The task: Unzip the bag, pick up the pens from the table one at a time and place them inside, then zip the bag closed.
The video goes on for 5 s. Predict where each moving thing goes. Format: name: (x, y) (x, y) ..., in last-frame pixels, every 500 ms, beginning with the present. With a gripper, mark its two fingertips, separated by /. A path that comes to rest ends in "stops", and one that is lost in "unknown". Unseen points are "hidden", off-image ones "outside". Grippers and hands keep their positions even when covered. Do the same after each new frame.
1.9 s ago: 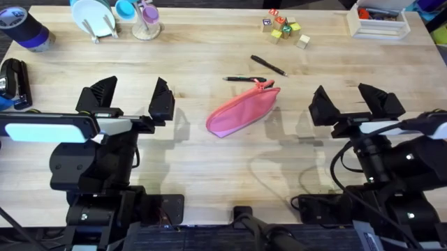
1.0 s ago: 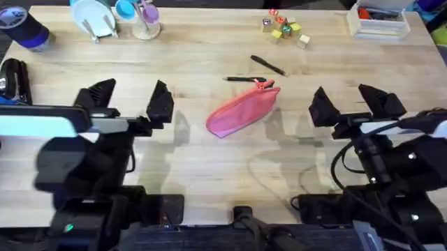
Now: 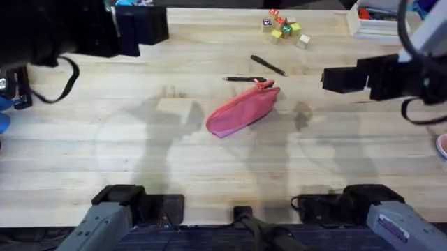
robot's left gripper: (106, 15)/(157, 19) (141, 44)/(181, 50) (178, 69)/(200, 102) (184, 67)/(203, 99) (192, 82)/(208, 107) (207, 95)/(219, 120) (215, 111)/(225, 130) (220, 112)/(224, 119) (222, 115)/(222, 115) stops
robot's right gripper: (327, 74)/(366, 69) (322, 76)/(359, 71) (322, 76)/(359, 69) (322, 76)/(359, 69) (322, 77)/(359, 70) (322, 77)/(359, 70) (322, 77)/(359, 70) (322, 81)/(359, 74) (311, 63)/(343, 58) (282, 50)/(311, 46) (260, 73)/(288, 75)

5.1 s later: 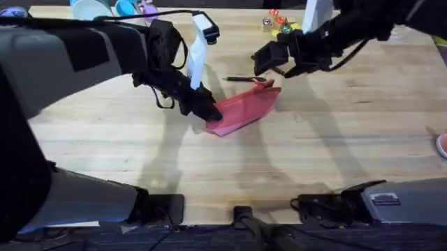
robot's right gripper: (258, 71)/(285, 73) (254, 61)/(281, 63) (241, 79)/(265, 78) (245, 87)/(255, 86) (253, 91)/(253, 91) (249, 75)/(249, 75) (246, 78)/(246, 78) (234, 80)/(234, 80) (208, 91)/(208, 91) (205, 90)/(205, 90) (203, 91)/(204, 91)

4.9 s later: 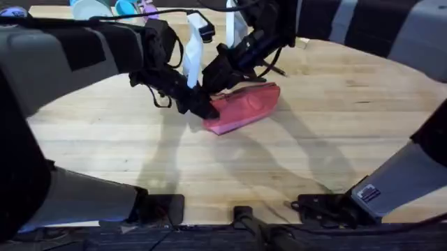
robot's left gripper: (220, 112)/(220, 112) (219, 112)/(219, 112) (223, 113)/(223, 113) (220, 103)/(227, 118) (218, 102)/(228, 122) (210, 75)/(223, 105) (201, 69)/(216, 105) stops
robot's right gripper: (203, 90)/(204, 90) (203, 91)/(213, 94) (221, 86)/(248, 92) (249, 79)/(275, 72) (257, 77)/(280, 56) (259, 78)/(276, 50) (258, 73)/(273, 47) (259, 79)/(259, 79) (261, 92)/(261, 92) (259, 98)/(259, 98) (252, 93)/(252, 93)

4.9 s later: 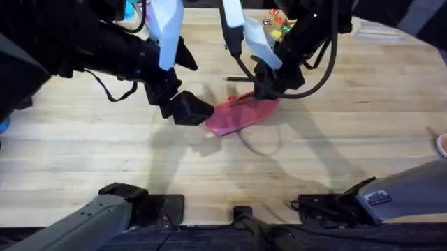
robot's right gripper: (254, 96)/(254, 96) (251, 90)/(251, 90) (250, 92)/(250, 92) (247, 101)/(247, 101) (249, 113)/(244, 95) (250, 118)/(243, 92) (255, 118)/(249, 91) (254, 73)/(260, 42) (278, 48)/(294, 17) (278, 53)/(293, 23) (271, 69)/(283, 43)

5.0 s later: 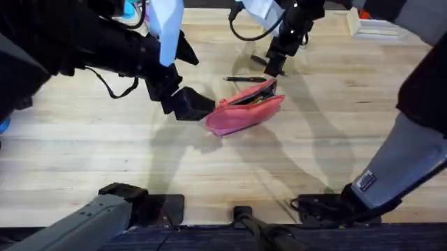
black pen: (269, 66) (269, 66) (269, 66) (268, 67) (267, 69) (271, 62) (274, 55) (277, 47) (275, 71) (263, 89) (250, 98)
robot's right gripper: (271, 69)/(283, 43) (268, 73)/(282, 52) (268, 73)/(275, 65) (271, 69)/(271, 69) (272, 72)/(272, 72) (283, 66)/(283, 66) (294, 53)/(294, 53) (290, 51)/(290, 51) (284, 78)/(284, 78) (279, 85)/(279, 85) (263, 93)/(263, 93)

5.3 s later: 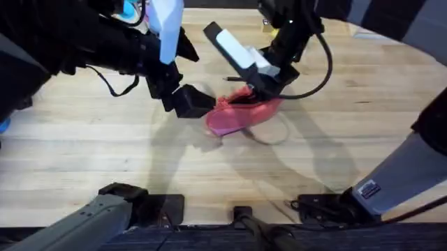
robot's right gripper: (256, 98)/(256, 98) (250, 105)/(246, 100) (259, 115)/(237, 91) (258, 115)/(237, 91) (258, 97)/(243, 62) (230, 70)/(241, 39) (217, 66)/(238, 47) (209, 67)/(230, 52) (230, 60)/(253, 40) (230, 72)/(251, 52) (224, 84)/(243, 64)

